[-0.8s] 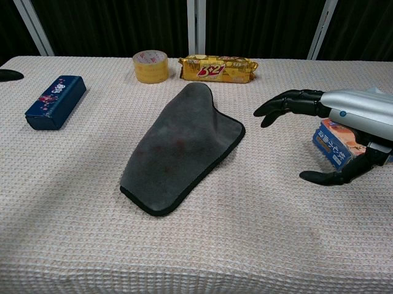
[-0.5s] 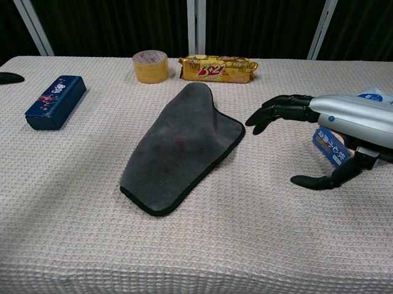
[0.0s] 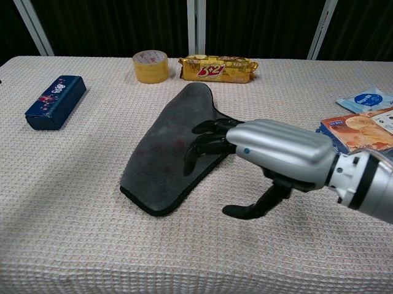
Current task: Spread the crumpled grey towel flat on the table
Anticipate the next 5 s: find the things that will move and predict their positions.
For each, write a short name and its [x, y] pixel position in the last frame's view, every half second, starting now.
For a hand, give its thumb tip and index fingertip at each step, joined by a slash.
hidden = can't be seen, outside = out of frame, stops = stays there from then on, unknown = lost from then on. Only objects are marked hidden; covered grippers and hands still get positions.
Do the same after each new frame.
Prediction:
grey towel with green underside: [180, 148] [179, 148] [177, 148] [176, 147] [175, 141] [181, 120] [194, 89] [183, 66] [164, 63] [160, 69] [175, 60]
left robot hand: outside outside outside outside outside [10, 102]/[0, 52] [79, 115]/[87, 65] [123, 124]/[129, 79] [130, 121]/[126, 89] [120, 108]/[114, 94] [108, 66]/[101, 58]
right robot hand: [223, 210]/[186, 175] [188, 214]/[164, 189] [162, 214]/[147, 199] [152, 206]/[143, 198] [150, 183]/[143, 178] [180, 93]/[170, 83] [187, 17]/[178, 12] outside outside outside outside

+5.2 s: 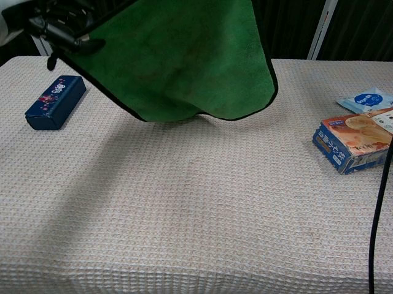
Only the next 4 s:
grey towel with green underside: [183, 52] [161, 25] [163, 75] [171, 122] [176, 135] [177, 146] [177, 150] stops
left robot hand: [104, 43]/[96, 34] outside [85, 121]/[74, 114] [84, 146]/[74, 140] [80, 167]/[74, 161] [71, 187]/[81, 174] [66, 192]/[102, 149] outside outside
right robot hand: outside outside [249, 97]/[241, 96] [260, 125]/[252, 123] [272, 146]/[264, 151] [269, 176]/[251, 168] [303, 154]/[275, 124] [340, 90]/[313, 46] outside

